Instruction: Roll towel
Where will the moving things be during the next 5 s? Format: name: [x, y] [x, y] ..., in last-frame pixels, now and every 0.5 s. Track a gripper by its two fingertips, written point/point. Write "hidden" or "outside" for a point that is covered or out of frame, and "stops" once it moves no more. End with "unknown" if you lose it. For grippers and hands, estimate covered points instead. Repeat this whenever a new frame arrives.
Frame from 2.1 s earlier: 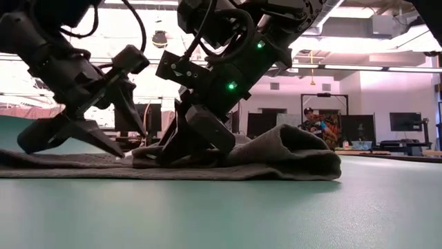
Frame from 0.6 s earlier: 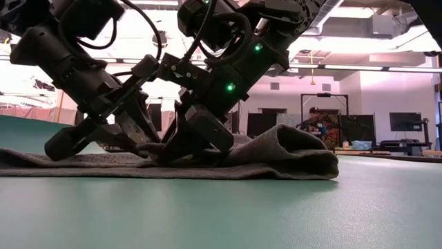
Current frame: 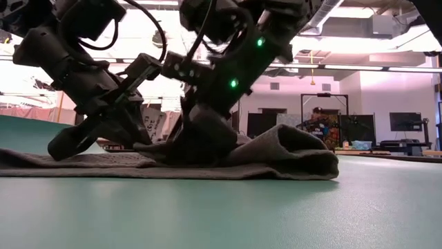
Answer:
grey towel: [171, 160] [169, 163] [110, 161] [108, 163] [111, 162] [113, 161] [128, 149] [167, 119] [196, 95] [211, 82] [215, 83]
robot's left gripper: [152, 150]/[153, 150] [126, 163]/[126, 163] [28, 150]/[28, 150] [58, 117]/[58, 117] [76, 115]/[76, 115] [86, 116]/[86, 116] [104, 94]/[104, 94] [144, 32]/[144, 32] outside outside [161, 6]/[161, 6]
robot's right gripper: [169, 148]/[170, 136] [220, 81]/[212, 81] [217, 113]/[210, 114] [229, 132]/[222, 133] [232, 145]/[226, 146] [233, 158]/[227, 159] [238, 154]/[238, 154] [248, 75]/[248, 75] [274, 29]/[275, 28] [281, 9]/[281, 9] [282, 20]/[282, 20]

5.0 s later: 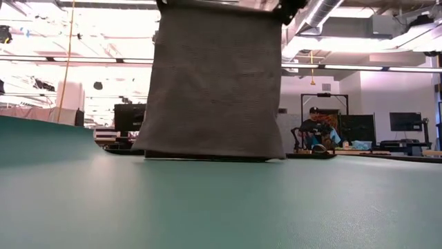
grey towel: [215, 83] [220, 76] [221, 93] [223, 109] [224, 126] [219, 128] [218, 131] [224, 136] [222, 144] [220, 147] [219, 148]
robot's left gripper: [161, 6]/[161, 6] [165, 3]/[165, 3] [144, 9]/[144, 9] [131, 44]/[131, 44] [141, 77]/[141, 77] [130, 82]/[130, 82] [151, 80]/[151, 80] [164, 85]/[164, 85] [162, 100]/[162, 100] [166, 101]/[166, 101] [163, 106]/[163, 106]
robot's right gripper: [282, 20]/[282, 20] [282, 12]/[283, 12] [299, 22]/[299, 22] [325, 33]/[325, 34] [308, 76]/[308, 76] [292, 77]/[292, 77] [300, 97]/[300, 97] [298, 103]/[298, 103] [291, 125]/[291, 125] [290, 133]/[290, 132] [289, 133]/[290, 132]

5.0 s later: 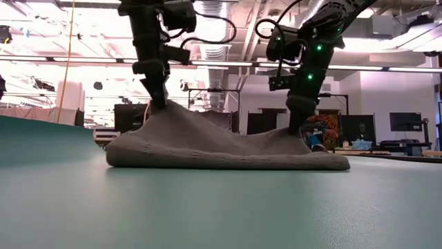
grey towel: [219, 148] [220, 155] [223, 159] [223, 159] [224, 159] [224, 159] [217, 160] [193, 160] [193, 160] [198, 161] [204, 162]
robot's left gripper: [163, 106]/[163, 106] [161, 111]/[161, 111] [161, 111]/[161, 112] [189, 114]/[190, 113] [177, 131]/[177, 131] [162, 132]/[162, 132] [122, 167]/[122, 167] [117, 133]/[117, 133] [161, 111]/[161, 111] [215, 106]/[215, 106] [202, 108]/[202, 108]
robot's right gripper: [289, 133]/[290, 132] [288, 134]/[291, 131] [272, 131]/[275, 130] [288, 158]/[290, 155] [294, 152]/[297, 149] [289, 108]/[294, 107] [292, 108]/[296, 108] [285, 105]/[284, 106] [267, 147]/[266, 148] [285, 160]/[285, 160] [297, 159]/[297, 160]

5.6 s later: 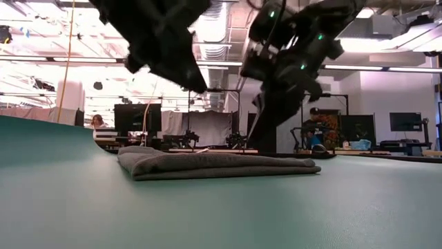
robot's left gripper: [208, 88]/[208, 88] [201, 128]/[201, 128] [141, 177]/[141, 177] [38, 185]/[38, 185] [133, 50]/[131, 50] [122, 78]/[84, 80] [102, 130]/[61, 143] [103, 147]/[60, 165] [119, 167]/[83, 184] [115, 147]/[87, 160] [104, 148]/[68, 161]
robot's right gripper: [251, 134]/[250, 135] [251, 141]/[251, 141] [267, 166]/[267, 166] [287, 167]/[287, 167] [308, 53]/[297, 57] [391, 140]/[321, 128] [370, 155]/[307, 137] [365, 195]/[302, 172] [346, 188]/[293, 174] [337, 184]/[289, 172] [328, 179]/[281, 168]

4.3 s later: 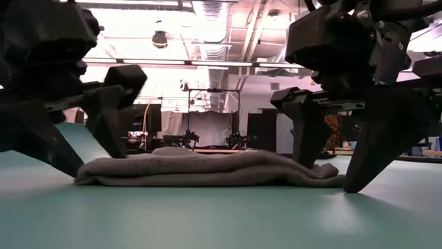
grey towel: [209, 169] [207, 169] [205, 168] [206, 166] [219, 156] [232, 146] [241, 144] [244, 152] [247, 161] [246, 162] [243, 158]
robot's left gripper: [113, 175]/[82, 192] [105, 128]/[68, 139] [105, 179]/[68, 197] [88, 192]/[68, 201] [102, 166]/[102, 166] [126, 104]/[126, 104] [150, 104]/[150, 104] [153, 124]/[153, 124] [156, 144]/[156, 144] [154, 138]/[154, 138] [173, 67]/[167, 62]
robot's right gripper: [340, 186]/[291, 173] [333, 182]/[286, 170] [326, 179]/[281, 168] [309, 183]/[300, 180] [311, 171]/[310, 171] [330, 143]/[328, 144] [324, 105]/[323, 107] [326, 132]/[325, 133] [320, 144]/[319, 144] [321, 172]/[320, 172] [317, 172]/[316, 172]

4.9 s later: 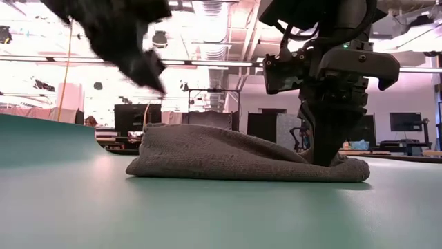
grey towel: [243, 158] [243, 158] [241, 161] [242, 159] [241, 160] [238, 162] [235, 163] stops
robot's left gripper: [164, 91]/[159, 87] [186, 119]/[186, 119] [179, 162]/[179, 162] [172, 168]/[172, 168] [169, 170]/[169, 170] [163, 174]/[163, 174] [204, 110]/[204, 110] [200, 150]/[200, 150] [188, 164]/[188, 164] [184, 168]/[184, 168] [178, 174]/[178, 174]
robot's right gripper: [318, 172]/[317, 172] [315, 172]/[314, 172] [313, 171]/[312, 171] [311, 110]/[306, 113] [301, 99]/[291, 101] [316, 164]/[309, 162] [316, 171]/[309, 170] [314, 171]/[307, 169] [302, 107]/[290, 110] [333, 136]/[295, 123] [330, 189]/[300, 171]

